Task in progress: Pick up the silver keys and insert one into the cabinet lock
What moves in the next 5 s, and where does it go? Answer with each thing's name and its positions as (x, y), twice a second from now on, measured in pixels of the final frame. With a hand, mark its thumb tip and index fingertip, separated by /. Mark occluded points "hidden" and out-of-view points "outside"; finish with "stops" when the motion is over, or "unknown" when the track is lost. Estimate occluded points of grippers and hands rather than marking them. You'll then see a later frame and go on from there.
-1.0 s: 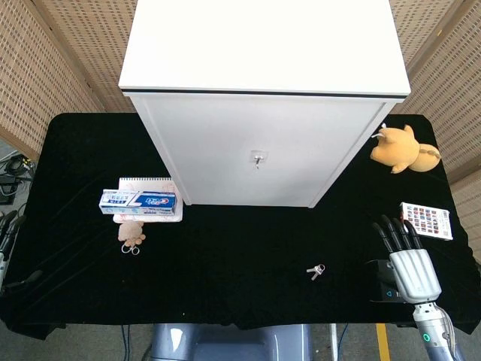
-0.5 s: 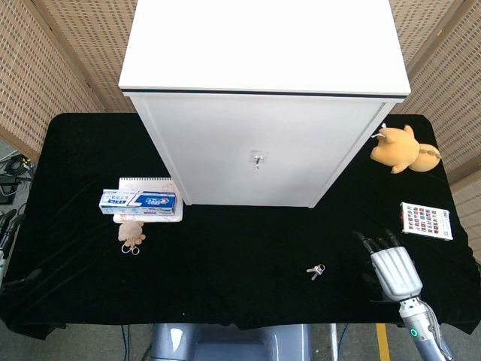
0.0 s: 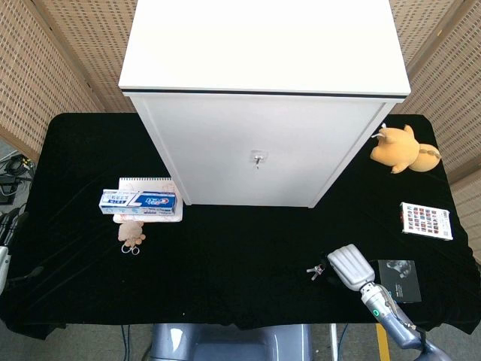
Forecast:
silver keys: (316, 272) (316, 272) (316, 272) (317, 271) (317, 271) (315, 269) (314, 261) hidden hidden hidden hidden
right robot hand: (328, 279)/(322, 262) (322, 274)/(318, 267) (321, 273)/(317, 267) (321, 273)/(317, 267) (322, 272)/(318, 266) (319, 269)/(316, 264) (316, 263)/(313, 258) (308, 246)/(303, 242) (291, 226)/(286, 220) (276, 205)/(270, 198) (258, 197)/(253, 191)

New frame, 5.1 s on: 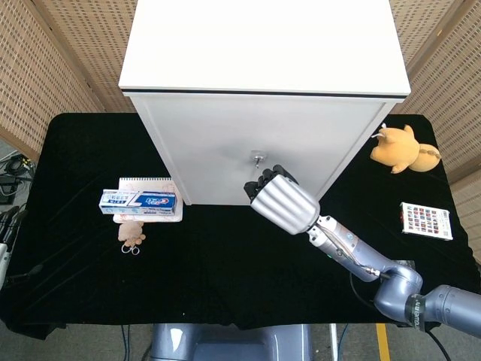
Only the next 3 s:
right robot hand: (255, 196)/(250, 190) (248, 187)/(243, 180) (250, 181)/(244, 175) (253, 178)/(247, 172) (256, 175)/(251, 170) (257, 175)/(252, 169) (277, 185)/(270, 174)

